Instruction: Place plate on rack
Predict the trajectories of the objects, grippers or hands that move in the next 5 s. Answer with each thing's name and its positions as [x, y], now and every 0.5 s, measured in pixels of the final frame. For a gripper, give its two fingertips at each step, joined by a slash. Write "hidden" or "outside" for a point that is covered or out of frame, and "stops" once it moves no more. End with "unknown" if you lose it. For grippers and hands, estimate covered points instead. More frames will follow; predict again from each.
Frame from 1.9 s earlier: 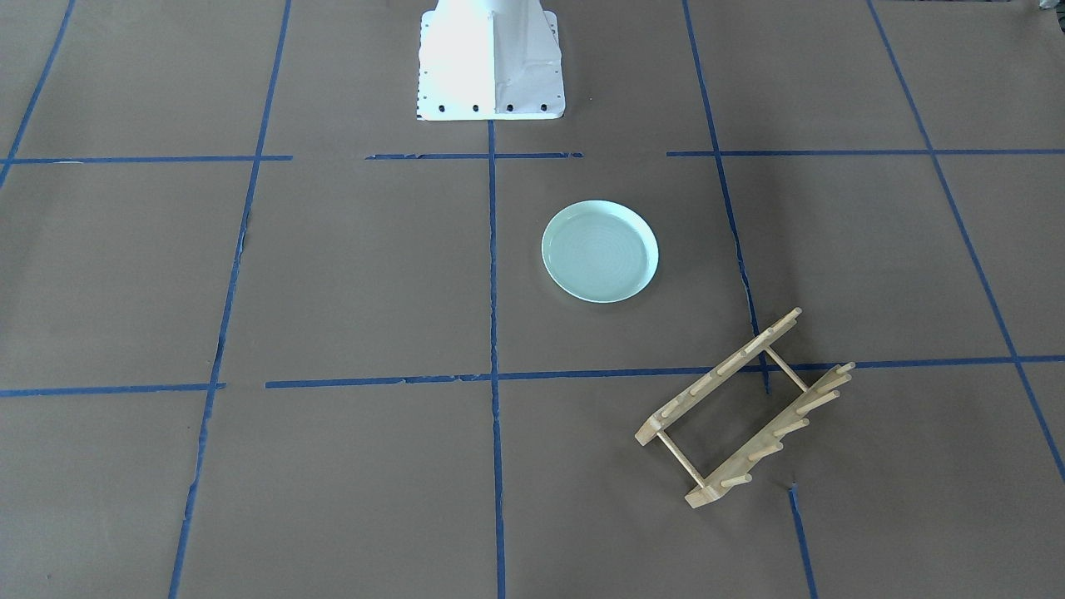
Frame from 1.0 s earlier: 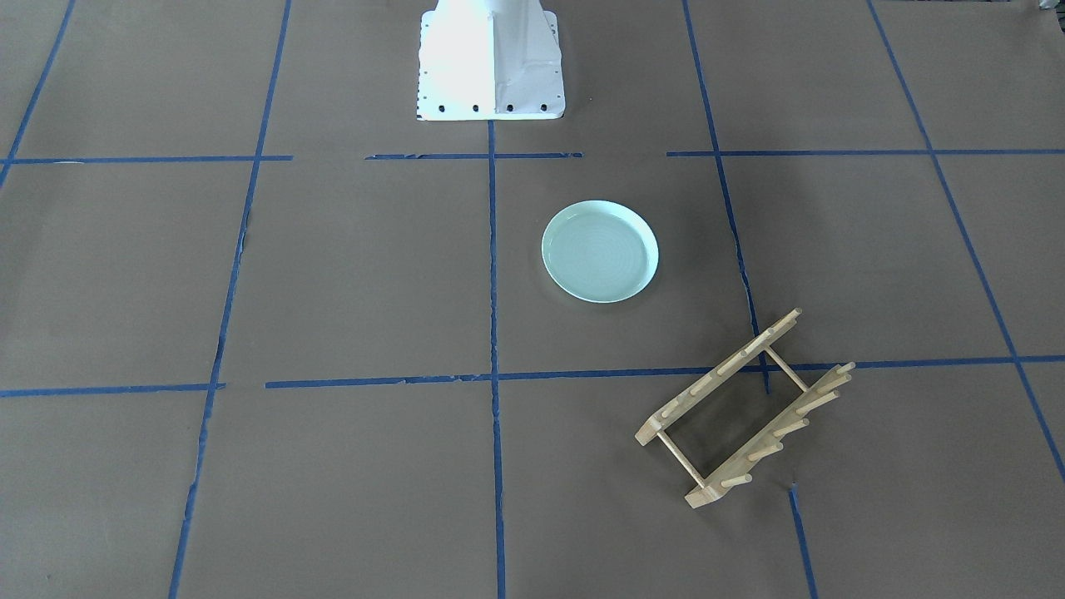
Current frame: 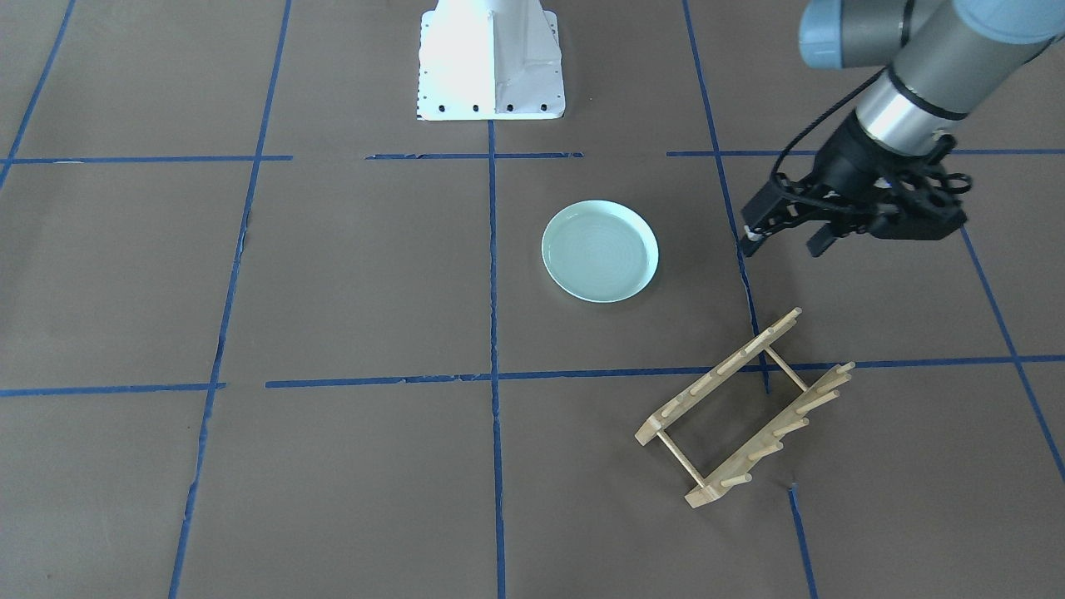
pale mint-green plate: [599, 251] [599, 251] [599, 251] [599, 251] [599, 251] [604, 252] [601, 256] [576, 266] [609, 277] [672, 299] [728, 351]
robot's left gripper: [813, 254]/[750, 252] [662, 251]/[603, 268] [591, 264]/[539, 292] [572, 263]/[526, 288] [556, 272]/[540, 280] [563, 274]/[549, 281] [559, 280]/[557, 280] [530, 276]/[528, 276] [538, 241]/[536, 241] [662, 274]/[661, 273] [758, 366]/[758, 366]

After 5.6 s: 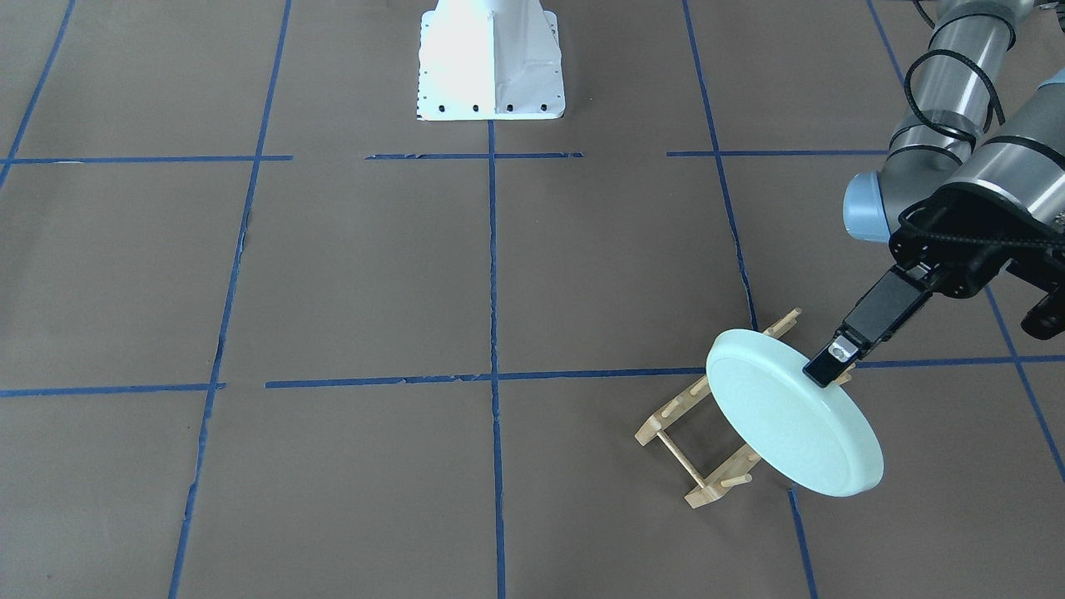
pale mint-green plate: [794, 413] [773, 410] [752, 408] [736, 408] [733, 416] [729, 424] stops
robot's left gripper: [809, 384]/[809, 383] [777, 394]/[778, 393] [756, 384]/[756, 384] [750, 384]/[749, 382] [770, 385]/[767, 380] [814, 362]/[784, 367] [918, 315]/[859, 325] [1051, 261]/[977, 256] outside/[1030, 211] outside outside

